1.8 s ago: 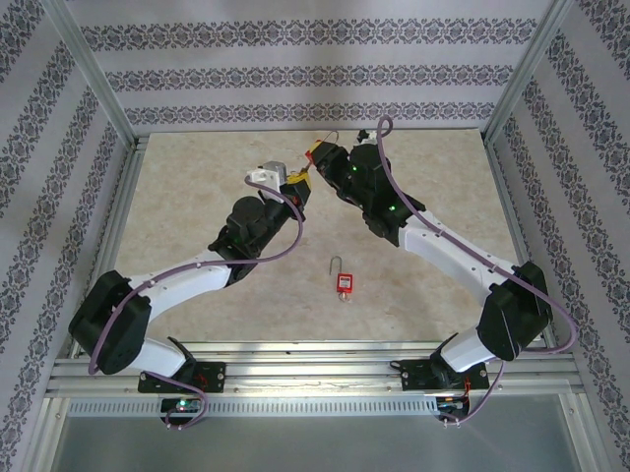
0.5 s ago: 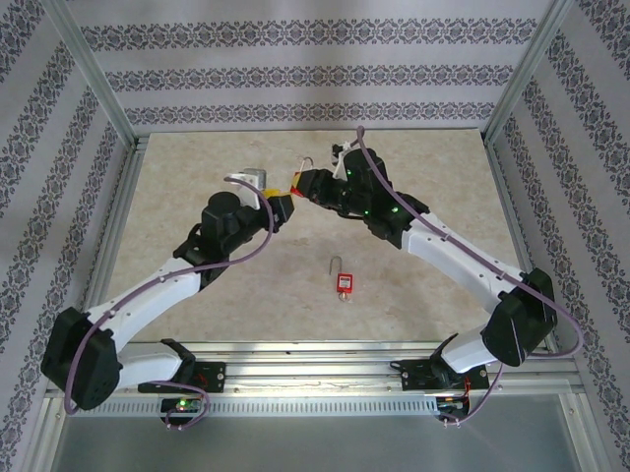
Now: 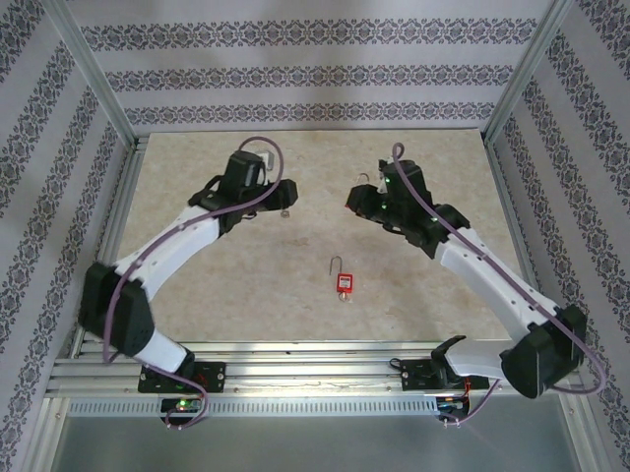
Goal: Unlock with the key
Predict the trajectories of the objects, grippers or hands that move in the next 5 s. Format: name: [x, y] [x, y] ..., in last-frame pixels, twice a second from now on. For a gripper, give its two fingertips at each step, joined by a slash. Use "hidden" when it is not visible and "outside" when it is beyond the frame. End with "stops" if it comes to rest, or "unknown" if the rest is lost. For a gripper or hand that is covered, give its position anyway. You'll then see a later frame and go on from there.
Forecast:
red padlock with long shackle: [356, 196] [366, 214] [369, 223] [378, 237] [381, 247] stops
robot's left gripper: [272, 193]/[292, 191] [278, 214]/[295, 212] [276, 214]/[291, 212] [277, 218]/[285, 217] [280, 220]/[280, 220] [277, 219]/[278, 219] [276, 206]/[292, 204] [275, 213]/[288, 212] [279, 213]/[286, 212] [278, 218]/[279, 218] [285, 195]/[285, 195]
robot's right gripper: [350, 198]/[356, 200] [361, 216]/[367, 219] [363, 222]/[369, 224] [372, 238]/[379, 240] [377, 249]/[384, 250] [378, 247]/[390, 250] [366, 226]/[389, 230] [361, 236]/[385, 239] [357, 236]/[381, 237] [351, 238]/[375, 240] [326, 206]/[342, 219]

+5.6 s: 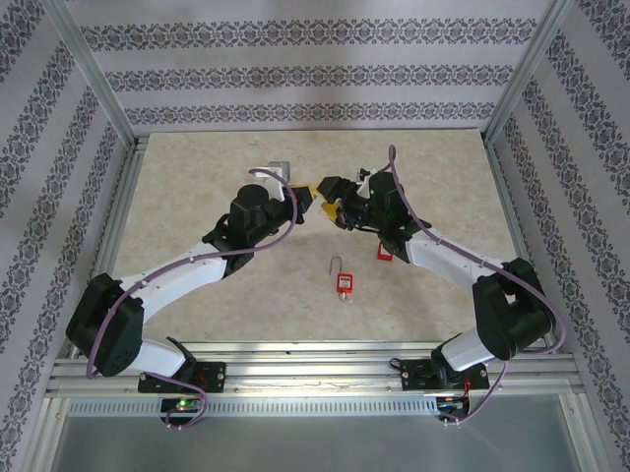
small silver key: [317, 195] [319, 197] [326, 198] [324, 198] [323, 203] [323, 205] [323, 208] [324, 210] stops
robot's left gripper: [310, 188]/[311, 188] [313, 184]/[313, 184] [320, 189]/[320, 189] [321, 192]/[322, 192] [320, 199]/[320, 199] [317, 201]/[318, 201] [305, 212]/[319, 214] [309, 212]/[317, 209] [320, 214]/[323, 208] [323, 212]/[324, 209] [322, 214]/[322, 213]
robot's right gripper: [315, 188]/[322, 204] [318, 196]/[322, 214] [318, 187]/[316, 206] [317, 186]/[315, 199] [318, 192]/[317, 199] [319, 195]/[319, 196] [323, 197]/[323, 197] [324, 202]/[324, 202] stops

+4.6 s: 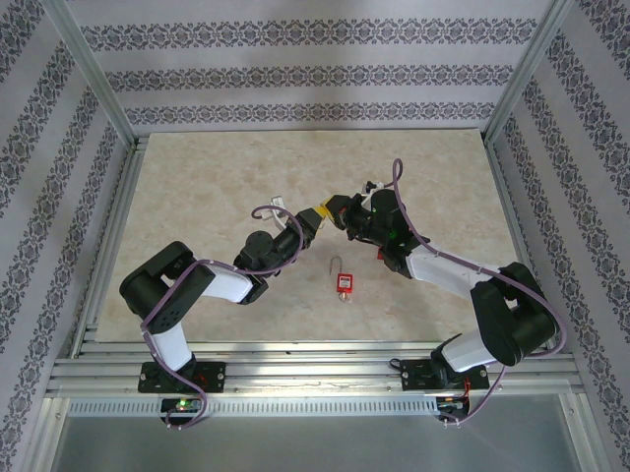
small silver key: [324, 212] [326, 212] [330, 213] [333, 224] [330, 228] [323, 229] [323, 235] [323, 240] stops
robot's left gripper: [323, 212]/[324, 210] [322, 214]/[322, 214] [325, 220]/[325, 219] [331, 227]/[331, 227] [324, 233]/[325, 233] [319, 232]/[319, 233] [316, 238]/[316, 239] [319, 242]/[320, 243] stops
robot's right gripper: [323, 203]/[324, 204] [325, 204]/[325, 204] [335, 196]/[339, 203] [335, 214]/[342, 218] [332, 225]/[337, 226] [337, 228]/[340, 225] [328, 245]/[329, 239] [326, 246]/[326, 242] [326, 245]/[326, 245] [324, 248]/[324, 247] [330, 249]/[331, 235]

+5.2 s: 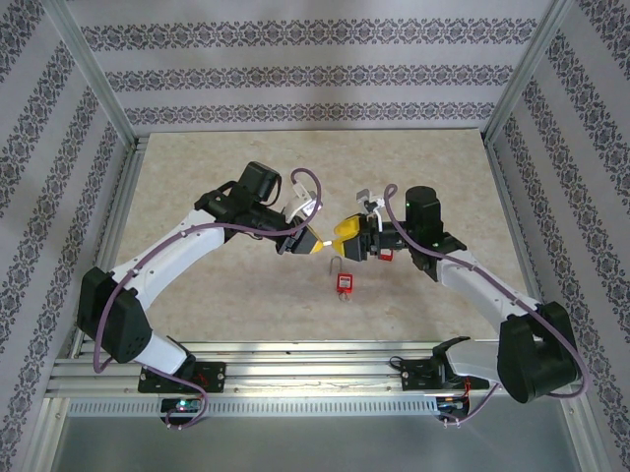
small silver key: [326, 244] [326, 245] [325, 245] [324, 245] [324, 245] [323, 246] [323, 246] [323, 247] [324, 246] [320, 247] [313, 246]
robot's left gripper: [321, 246]/[321, 246] [323, 248]/[323, 249] [322, 248]/[322, 248] [320, 243]/[324, 251] [316, 245]/[319, 250] [319, 246]/[319, 248] [318, 248]/[319, 249] [317, 248]/[318, 249] [319, 248]/[319, 249] [312, 250]/[312, 250] [305, 249]/[305, 249]
robot's right gripper: [332, 244]/[334, 232] [327, 244]/[328, 236] [325, 245]/[325, 244] [326, 244]/[326, 244] [326, 244]/[326, 243] [327, 243]/[327, 243] [327, 244]/[327, 244] [328, 244]/[328, 243] [328, 243]/[328, 243] [342, 228]/[354, 221] [375, 248]/[394, 253]

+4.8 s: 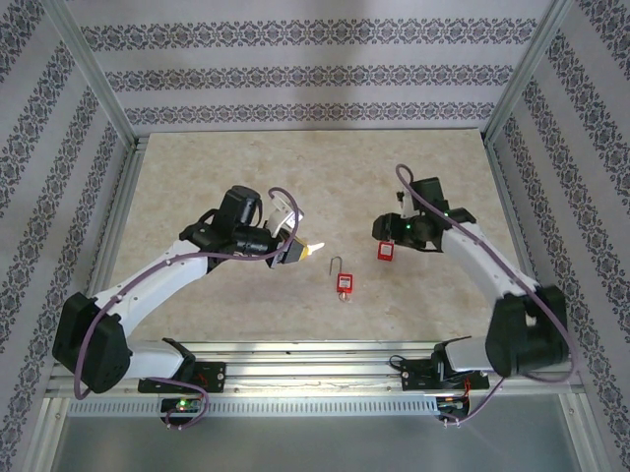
red padlock with long shackle: [385, 247] [385, 247] [373, 224] [352, 182] [338, 158] [336, 161] [335, 164] [331, 165] [325, 169] stops
small silver key: [315, 248] [311, 244] [312, 235] [317, 223] [319, 211] [317, 202] [316, 194] stops
robot's left gripper: [308, 251]/[308, 251] [301, 248]/[301, 248] [298, 246]/[298, 247] [308, 233]/[308, 233] [309, 212]/[309, 212] [312, 204]/[312, 205] stops
robot's right gripper: [376, 232]/[394, 236] [375, 249]/[395, 255] [380, 246]/[391, 249] [361, 180]/[370, 185] [335, 156]/[344, 161] [329, 161]/[337, 166] [332, 160]/[340, 165] [325, 162]/[333, 167] [321, 167]/[329, 171] stops

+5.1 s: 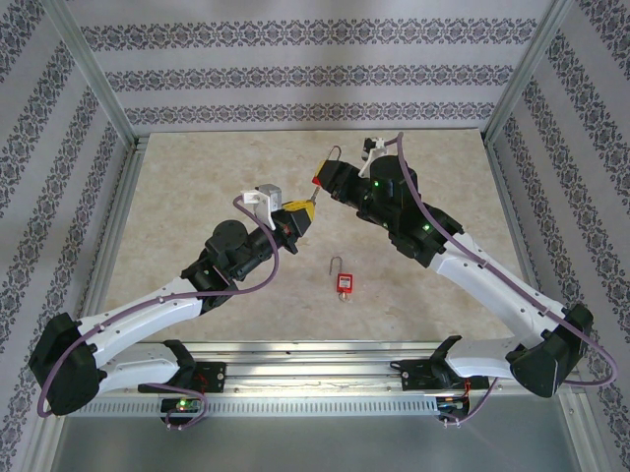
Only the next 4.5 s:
red padlock with long shackle: [325, 169] [323, 170] [321, 172] [320, 174] [319, 177] [323, 183] [326, 189] [321, 197] [317, 201] [317, 202]
small silver key: [314, 196] [314, 196] [313, 197] [312, 196] [310, 196] hidden [318, 208] [311, 215] [308, 220] [308, 220]
robot's left gripper: [311, 204]/[311, 204] [311, 205]/[311, 205] [310, 205]/[310, 205] [309, 201]/[310, 201] [310, 195]/[310, 195] [316, 203]/[316, 203] [319, 209]/[319, 209] [322, 213]/[334, 226] [281, 215]/[318, 243] [281, 232]/[308, 244]
robot's right gripper: [321, 168]/[329, 172] [319, 168]/[328, 172] [318, 170]/[326, 174] [314, 172]/[323, 176] [312, 174]/[320, 178] [317, 181]/[325, 186] [319, 187]/[327, 193] [316, 193]/[323, 199] stops

